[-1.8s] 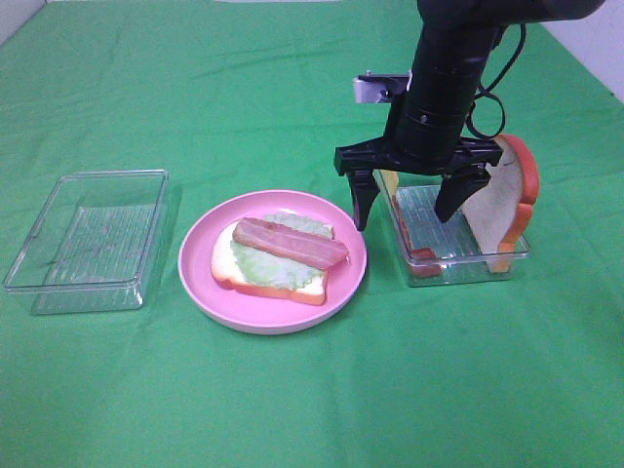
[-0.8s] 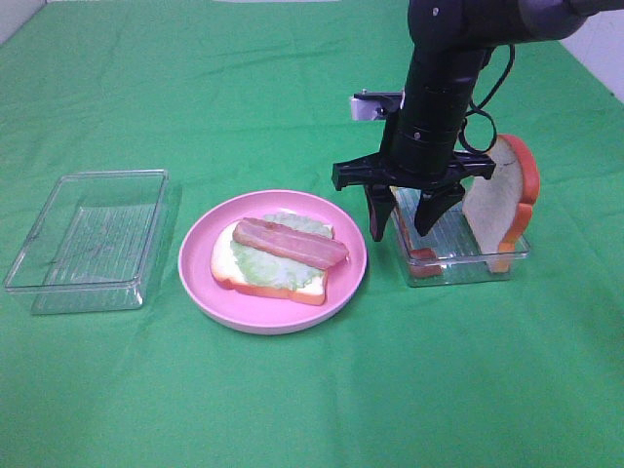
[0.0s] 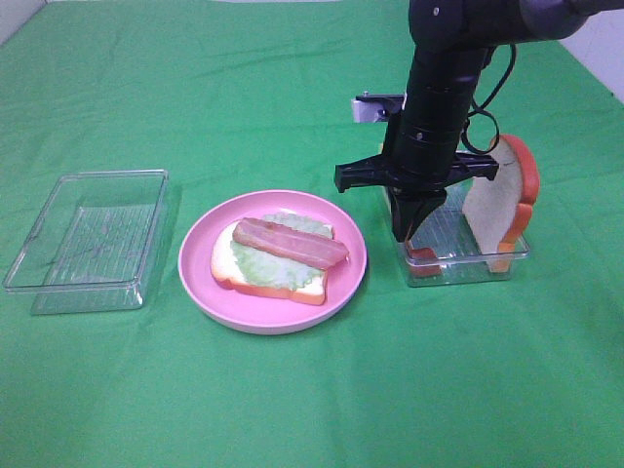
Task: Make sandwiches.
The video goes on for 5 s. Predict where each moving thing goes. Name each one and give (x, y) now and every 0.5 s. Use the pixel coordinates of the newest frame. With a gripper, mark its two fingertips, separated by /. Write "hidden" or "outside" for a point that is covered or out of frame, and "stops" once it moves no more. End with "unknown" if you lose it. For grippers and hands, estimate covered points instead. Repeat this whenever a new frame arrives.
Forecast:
bacon strip: (411, 239) (392, 208) (328, 176) (203, 177) (209, 229) (226, 239) (242, 249) (255, 257) (261, 259) stops
black robot gripper: (400, 241)/(406, 240) (389, 198)/(395, 198) (333, 157)/(339, 160) (210, 159)/(216, 166) (212, 215)/(217, 220) (237, 225)/(242, 230) (261, 236)/(266, 241) (269, 243)/(293, 242) (260, 213)/(329, 213) (313, 153)/(395, 154) (347, 131)/(432, 133)

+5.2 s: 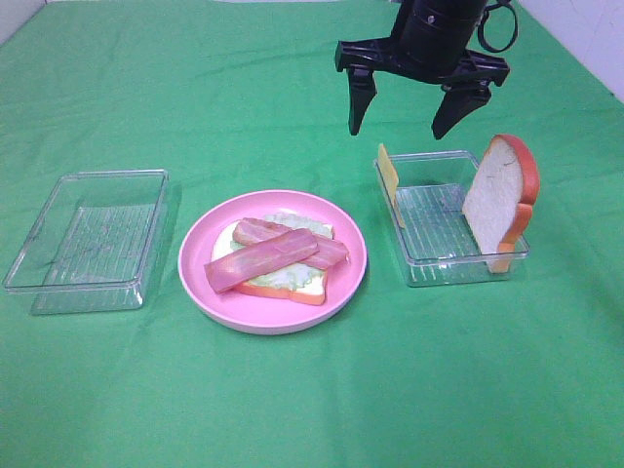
yellow cheese slice: (391, 184) (391, 184) (391, 184) (391, 184) (392, 184) (390, 165) (360, 101) (310, 64) (279, 103) (265, 146) (252, 188)
black robot gripper: (354, 135)/(437, 138) (352, 154)/(427, 161) (361, 167)/(431, 174) (366, 179)/(419, 184) (382, 181)/(402, 183) (386, 159)/(392, 159) (359, 86)/(365, 89) (309, 46)/(314, 54) (281, 88)/(285, 97) (265, 131)/(269, 140) (249, 174)/(253, 182)

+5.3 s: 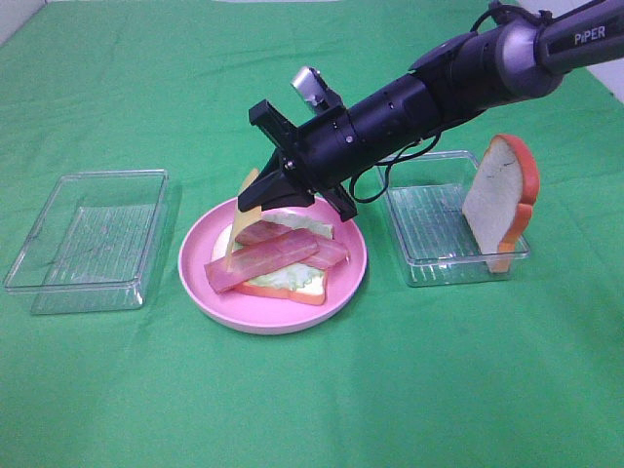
yellow cheese slice: (243, 216) (252, 229) (270, 245) stops
white bread slice: (500, 202) (500, 202) (500, 202) (500, 202) (500, 202) (500, 202) (500, 202) (500, 202) (500, 203) (502, 176) (486, 109)
black robot gripper: (239, 203)/(243, 211) (254, 218)/(261, 226) (275, 204)/(319, 218) (324, 148)/(396, 155) (377, 100)/(474, 101) (456, 109)/(556, 118) (459, 165)/(553, 174) (474, 198)/(543, 200) (491, 202)/(529, 196) (498, 175)/(528, 169) (484, 108)/(516, 104)

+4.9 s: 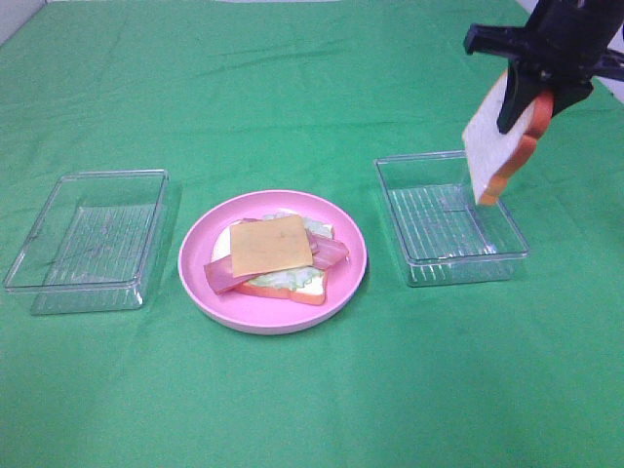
white bread slice: (506, 134) (394, 116) (287, 166) (253, 203) (257, 224) (267, 234) (275, 239) stops
black robot gripper: (502, 133)/(533, 126) (394, 114)/(427, 121) (288, 162)/(318, 173) (251, 192)/(283, 206) (249, 205)/(286, 224) (279, 211)/(335, 232) (339, 201)/(406, 213) (428, 171)/(514, 172) (533, 183)/(614, 184) outside outside

